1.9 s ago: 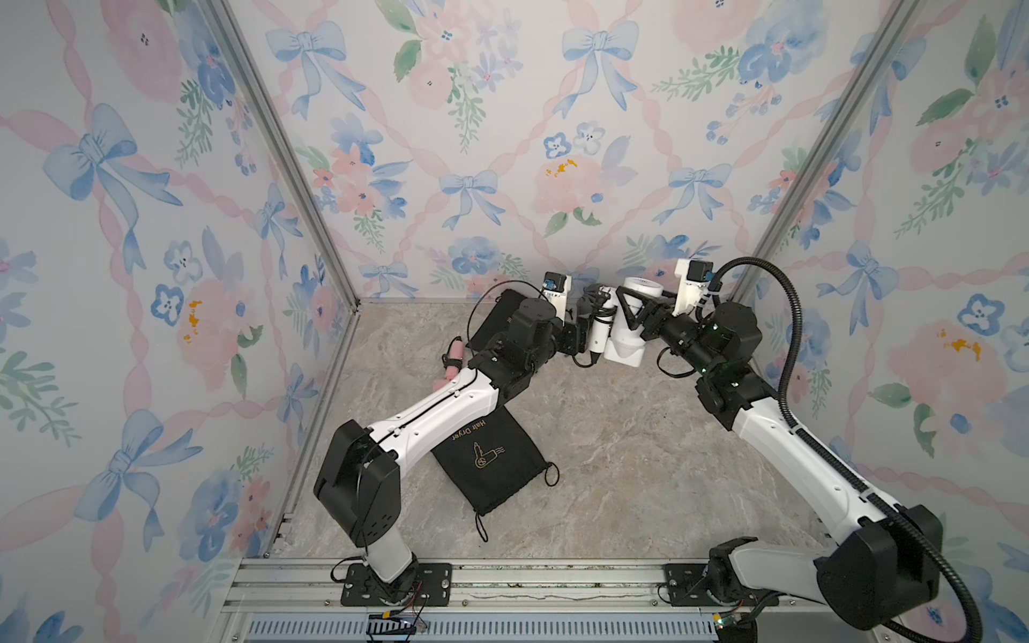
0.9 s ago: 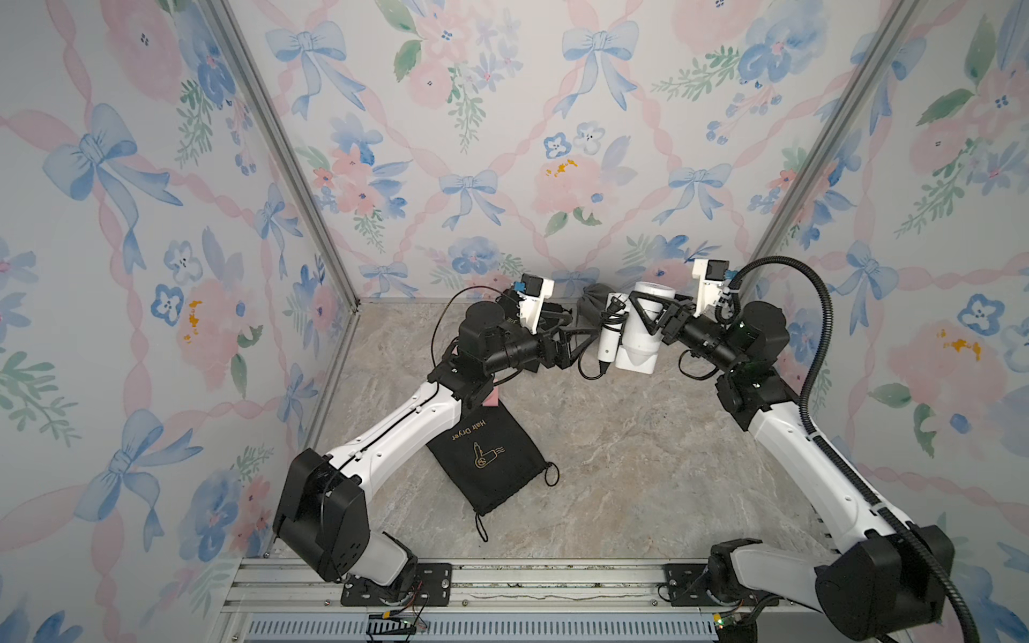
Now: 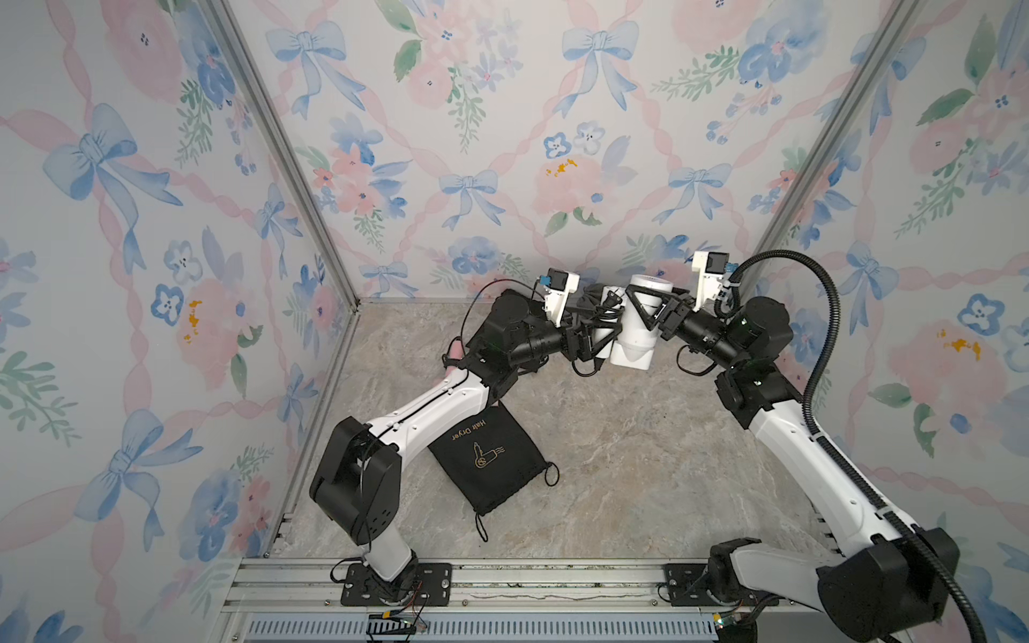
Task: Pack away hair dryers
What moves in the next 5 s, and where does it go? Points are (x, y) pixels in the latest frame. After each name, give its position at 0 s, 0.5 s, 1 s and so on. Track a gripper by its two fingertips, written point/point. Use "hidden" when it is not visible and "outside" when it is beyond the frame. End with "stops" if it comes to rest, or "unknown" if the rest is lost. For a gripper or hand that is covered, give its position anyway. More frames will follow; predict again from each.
white hair dryer: (630, 323) (619, 326) (608, 329) (592, 343) (574, 356) (548, 349) (510, 342) (469, 340) (453, 348) stops
robot's left gripper: (601, 316)/(621, 329) (611, 315)/(617, 319) (592, 321)/(599, 325) (568, 336)/(576, 341) (548, 349)/(556, 354) (518, 347)/(528, 349) (490, 341)/(501, 341) (441, 344)/(453, 340) (432, 356)/(443, 352) stops
robot's right gripper: (628, 288)/(640, 285) (626, 286)/(638, 283) (610, 293)/(622, 291) (592, 311)/(604, 309) (579, 328)/(590, 325) (597, 282)/(606, 288) (592, 323)/(611, 318) (544, 449)/(558, 424) (512, 497)/(517, 468) (500, 506)/(503, 478) (489, 509)/(491, 483)

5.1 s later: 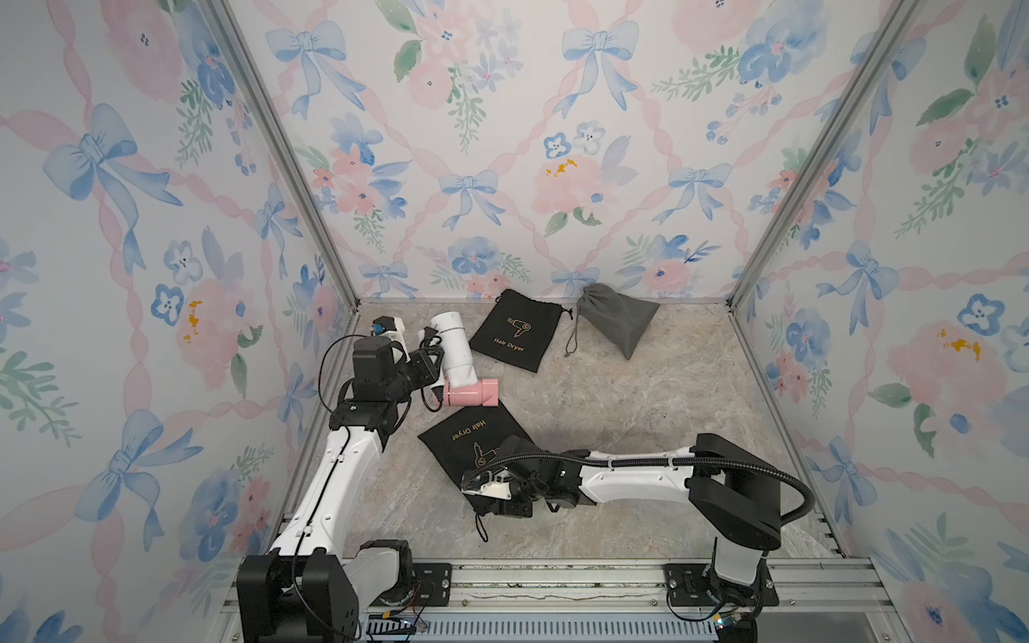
white hair dryer: (450, 350) (449, 350) (449, 347) (461, 346) (465, 346) (467, 350) (471, 365) (466, 363) (466, 363) (466, 365) (495, 392)
black drawstring bag: (486, 457) (486, 457) (500, 458) (595, 399) (585, 416) (576, 416) stops
robot's left gripper: (428, 357)/(440, 353) (427, 358)/(438, 353) (427, 354)/(438, 349) (439, 351)/(450, 347) (442, 350)/(454, 347) (444, 356)/(456, 352) (449, 369)/(461, 365) (445, 368)/(456, 364) (444, 369)/(455, 365) (445, 370)/(456, 366) (473, 392)/(485, 390)
robot's right gripper: (489, 510)/(490, 484) (487, 499)/(487, 498) (517, 460)/(517, 459) (607, 388)/(608, 387) (557, 385)/(560, 384) (548, 406)/(567, 397) (528, 434)/(546, 425) (529, 439)/(540, 433) (537, 436)/(537, 436) (549, 428)/(550, 427) (561, 414)/(562, 414)

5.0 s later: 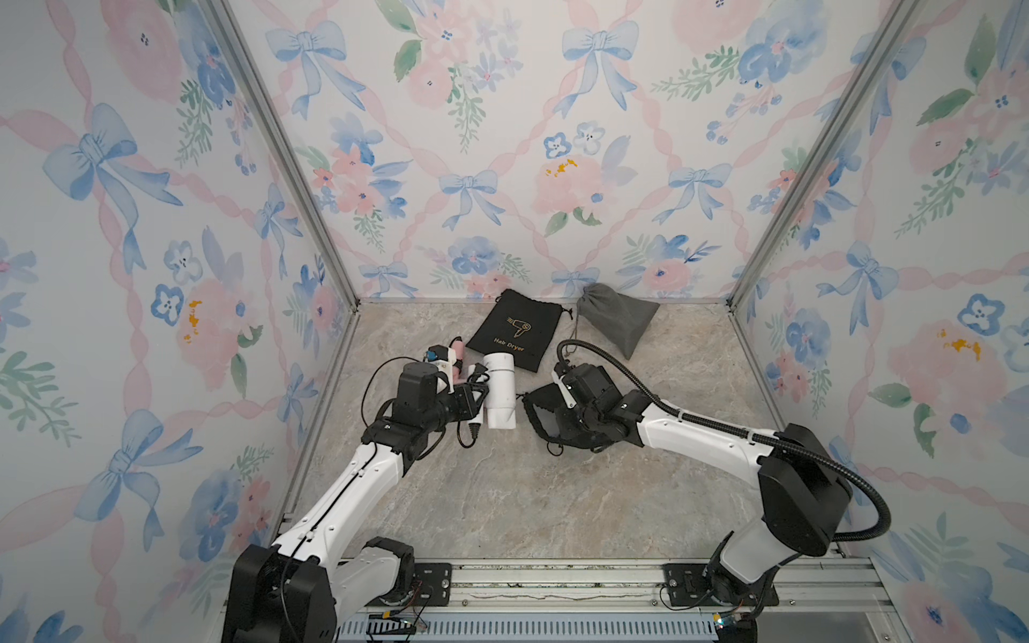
white hair dryer: (495, 392) (521, 426) (535, 431) (548, 437) (555, 443) (558, 427) (556, 423) (564, 433) (573, 431) (579, 422) (582, 428)
black drawstring bag: (576, 410) (585, 405) (587, 407) (588, 408) (588, 409) (585, 403) (584, 394) (588, 413) (597, 413) (606, 401) (603, 404)
robot's left gripper: (473, 392)/(485, 390) (501, 422)/(513, 423) (515, 439)/(529, 442) (532, 427)/(545, 432) (539, 433)/(552, 438) (541, 414)/(554, 418) (539, 406)/(552, 410) (554, 418)/(566, 423) (562, 408)/(573, 412) (570, 408)/(580, 411) (567, 418)/(577, 421)
robot's right gripper: (561, 414)/(562, 414) (574, 400)/(575, 400) (574, 395)/(574, 395) (568, 403)/(569, 402) (564, 403)/(565, 403) (567, 415)/(567, 414) (560, 418)/(560, 418) (565, 414)/(566, 414) (576, 424)/(576, 424) (575, 428)/(576, 428) (586, 429)/(586, 428)

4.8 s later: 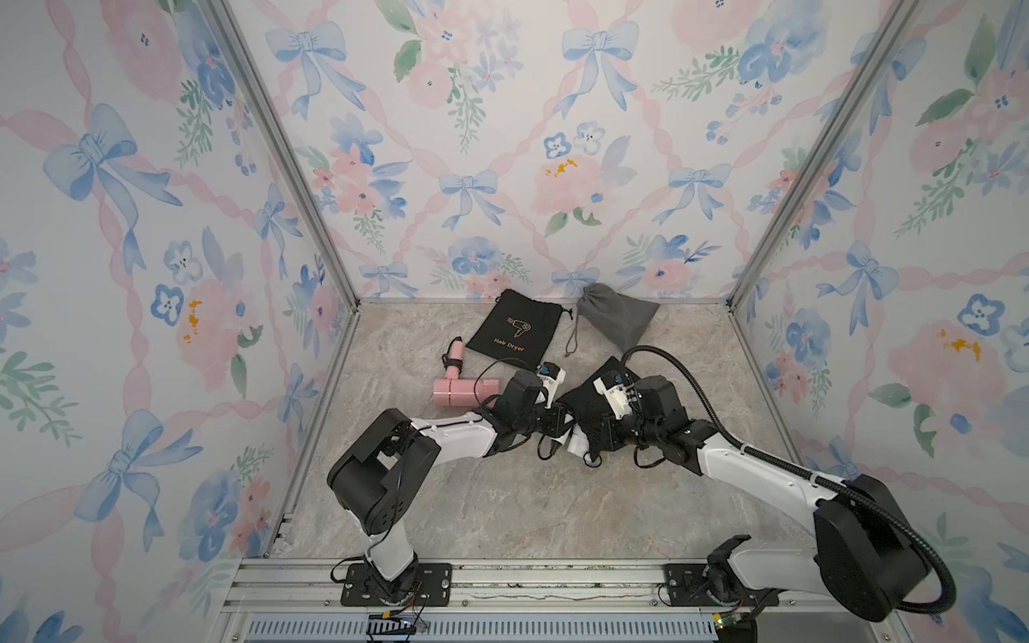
white hair dryer: (580, 424) (584, 432) (587, 432) (589, 432) (586, 430) (587, 429) (592, 425) (598, 420) stops
robot's left gripper: (568, 414)/(578, 417) (563, 419)/(583, 424) (551, 429)/(574, 435) (538, 428)/(562, 435) (535, 423)/(557, 430) (556, 400)/(575, 408) (571, 401)/(572, 401) (583, 387)/(583, 388) (591, 382)/(592, 382) (586, 379)/(586, 380) (595, 365)/(596, 366)
robot's right gripper: (583, 427)/(583, 427) (587, 429)/(588, 429) (586, 409)/(587, 409) (593, 401)/(593, 401) (592, 398)/(592, 398) (591, 398)/(591, 399) (593, 396)/(593, 396) (607, 390)/(607, 390) (611, 387)/(612, 387) (622, 375)/(623, 375) (624, 372)/(624, 372)

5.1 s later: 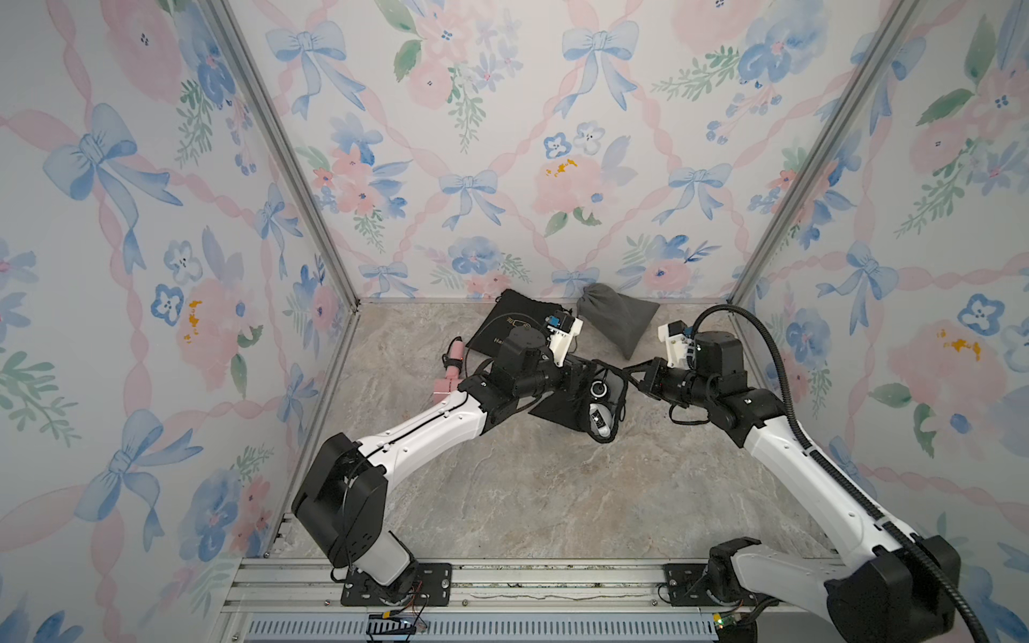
white hair dryer: (597, 412) (597, 408) (591, 405) (585, 401) (587, 401) (579, 401) (573, 400) (573, 400) stops
robot's left gripper: (593, 365)/(594, 366) (590, 369)/(591, 370) (574, 363)/(575, 364) (558, 362)/(559, 363) (541, 358)/(551, 360) (524, 363)/(543, 365) (507, 390)/(526, 393) (523, 398)/(543, 406) (535, 390)/(554, 400) (548, 393)/(552, 397) (530, 364)/(531, 365)
robot's right gripper: (625, 371)/(625, 372) (620, 371)/(621, 371) (611, 365)/(612, 365) (593, 361)/(594, 362) (600, 360)/(601, 361) (595, 360)/(596, 360) (597, 359)/(597, 359) (598, 358)/(598, 358) (601, 359)/(602, 359) stops

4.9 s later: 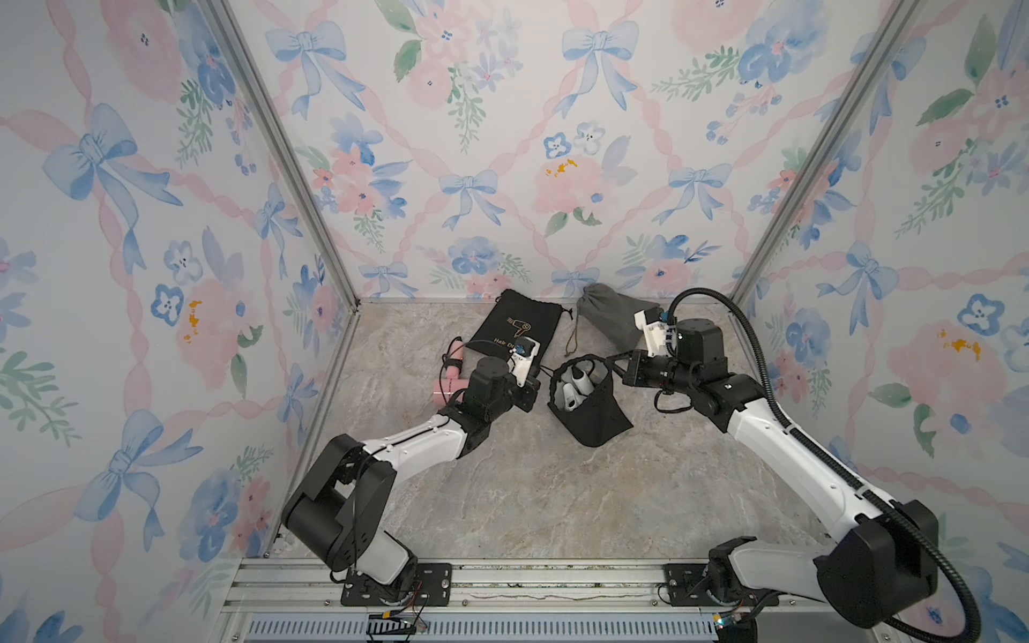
white hair dryer: (580, 395) (575, 395) (570, 394) (561, 395) (556, 414) hidden hidden hidden hidden hidden hidden
black drawstring bag: (590, 405) (583, 403) (575, 401) (561, 399) (558, 409) (550, 422) (544, 426) (535, 425) stops
robot's left gripper: (538, 370)/(539, 371) (524, 363)/(525, 363) (536, 379)/(537, 379) (545, 386)/(546, 386) (543, 396)/(544, 396) (519, 426)/(520, 426) (501, 441)/(502, 441) (494, 435)/(495, 435) (487, 419)/(488, 419) stops
robot's right gripper: (608, 360)/(608, 360) (600, 365)/(601, 365) (579, 364)/(588, 363) (592, 361)/(606, 360) (597, 377)/(612, 376) (581, 387)/(596, 386) (561, 388)/(576, 385) (538, 428)/(552, 422) (523, 436)/(539, 433) (511, 427)/(524, 427) (508, 419)/(509, 419)

